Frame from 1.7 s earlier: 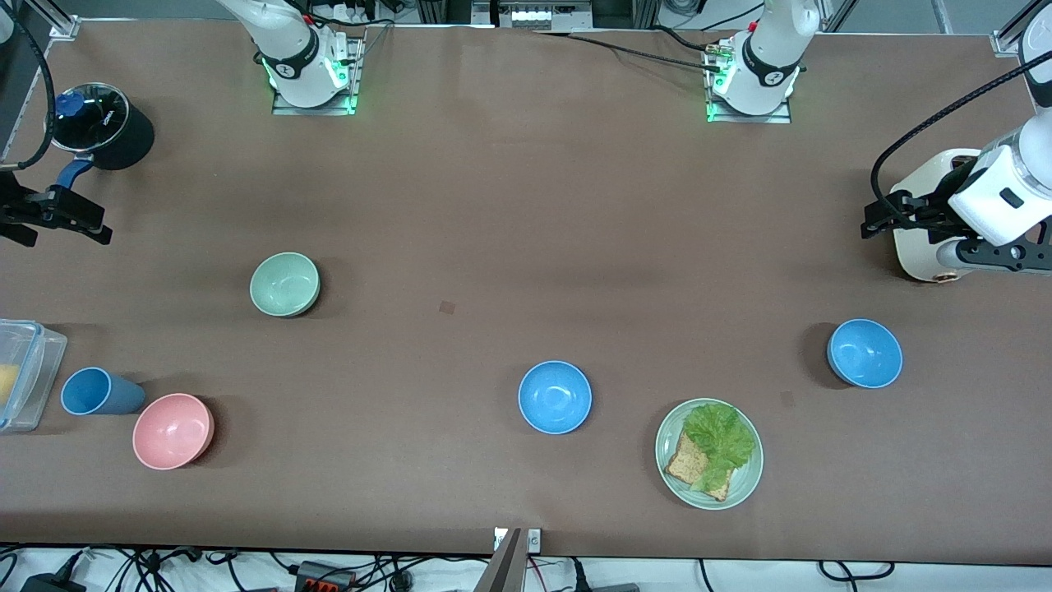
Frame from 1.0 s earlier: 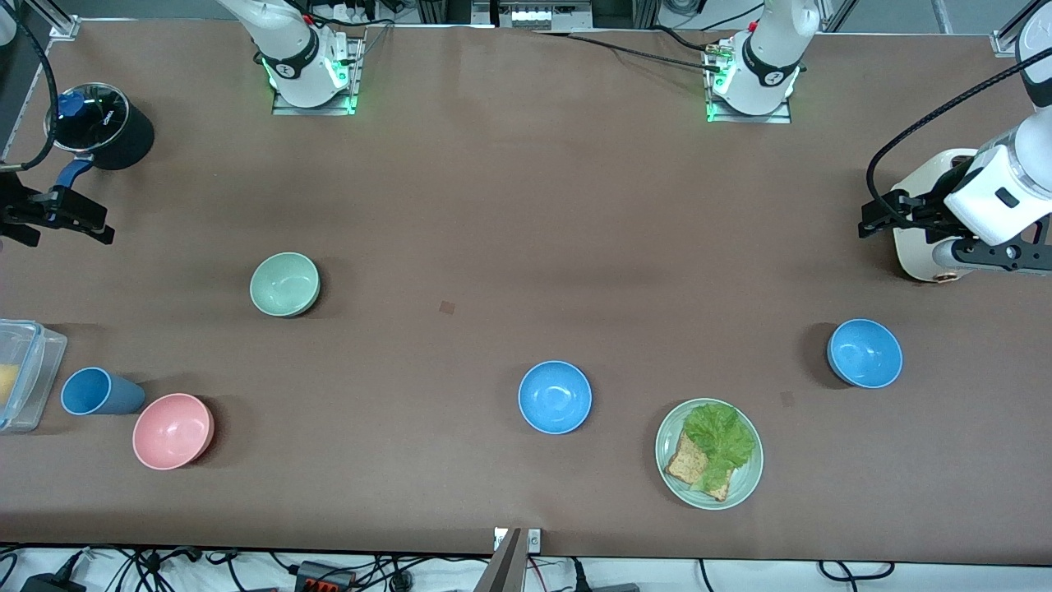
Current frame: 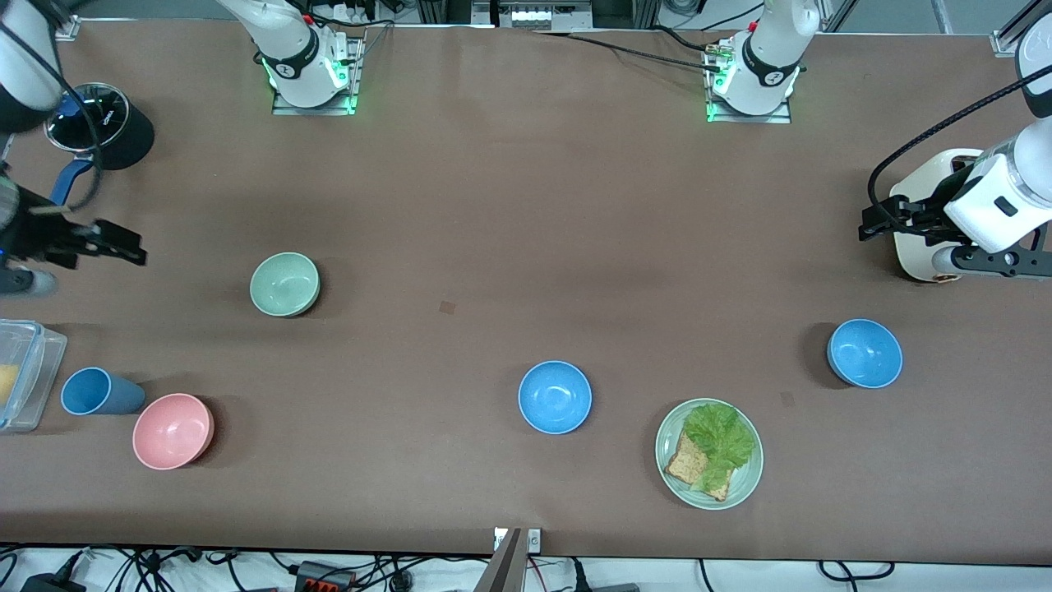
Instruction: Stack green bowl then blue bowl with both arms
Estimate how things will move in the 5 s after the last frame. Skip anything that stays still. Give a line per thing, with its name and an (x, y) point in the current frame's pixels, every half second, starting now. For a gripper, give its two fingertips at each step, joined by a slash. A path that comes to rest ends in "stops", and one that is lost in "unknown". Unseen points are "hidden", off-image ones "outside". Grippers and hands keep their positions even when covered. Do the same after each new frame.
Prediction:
green bowl: (284, 285) (284, 285) (284, 285) (284, 285) (294, 285) (359, 278) (481, 264) (542, 262) (552, 263) stops
robot's left gripper: (862, 235)/(923, 240) (862, 235)/(923, 240) (862, 235)/(922, 240) (860, 235)/(920, 241) (856, 238)/(916, 243) (856, 242)/(916, 246) (887, 309)/(938, 315) (876, 348)/(921, 355) (876, 363)/(919, 373) (879, 365)/(909, 372) (892, 366)/(901, 368)
robot's right gripper: (78, 262)/(141, 259) (156, 295)/(210, 290) (214, 304)/(259, 300) (238, 288)/(268, 285) (256, 284)/(259, 284) (315, 286)/(317, 286) (449, 258)/(451, 258) (519, 256)/(521, 256) (497, 259)/(526, 263) (355, 275)/(408, 290) (247, 284)/(300, 306)

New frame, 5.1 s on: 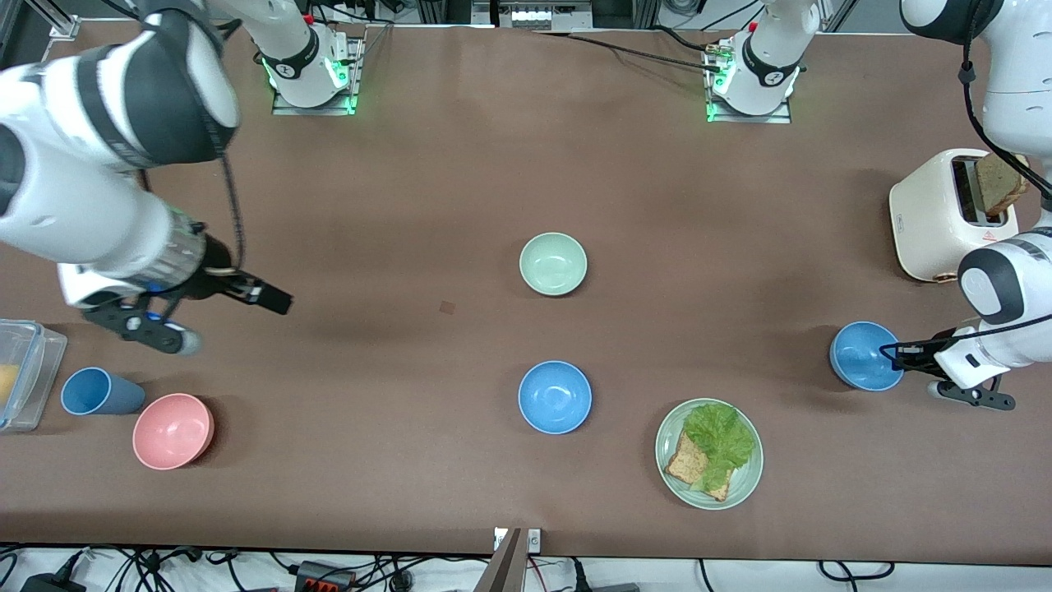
blue bowl: (868, 357) (863, 360) (845, 360) (785, 352) (725, 343) (653, 312) (592, 294) (563, 297) (553, 279) (548, 264) (548, 261)
robot's left gripper: (894, 367)/(899, 368) (895, 368)/(898, 368) (886, 372)/(888, 372) (859, 373)/(861, 374) (751, 356)/(753, 357) (698, 325)/(701, 326) (614, 295)/(617, 296) (596, 298)/(599, 298) (587, 277)/(589, 277) (578, 263)/(580, 263) (577, 259)/(580, 259)
robot's right gripper: (228, 285)/(282, 307) (91, 285)/(149, 298) (25, 266)/(88, 274) (28, 253)/(96, 259) (32, 240)/(98, 246) (61, 216)/(124, 223) (57, 209)/(121, 215) (58, 208)/(122, 213) (62, 211)/(126, 216) (62, 216)/(126, 221) (67, 220)/(130, 224)

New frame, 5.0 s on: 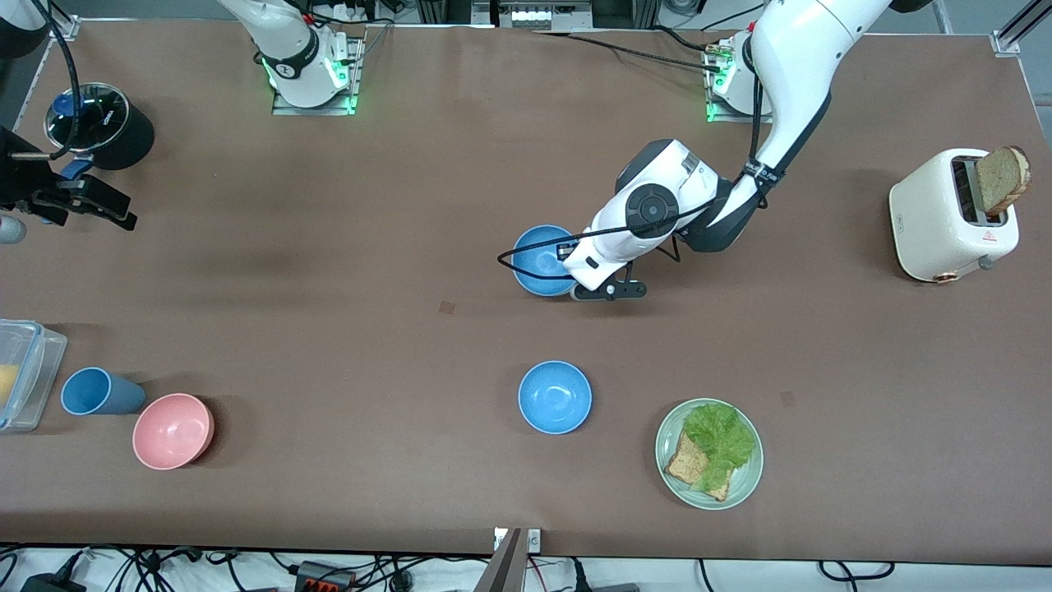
robot's left gripper: (577, 260)/(579, 260) (581, 259)/(583, 259) (582, 259)/(587, 259) (598, 258)/(612, 257) (647, 276)/(663, 277) (712, 296)/(737, 299) (766, 308)/(816, 319) (832, 285)/(891, 299) (856, 259)/(920, 271) (869, 239)/(933, 249) (860, 238)/(923, 245)
robot's right gripper: (67, 220)/(130, 224) (65, 221)/(129, 225) (48, 222)/(114, 226) (17, 200)/(88, 205) (38, 218)/(105, 223) (44, 223)/(110, 227) (42, 222)/(108, 227) (48, 223)/(114, 227) (63, 223)/(127, 226) (63, 219)/(128, 221) (69, 219)/(135, 221)

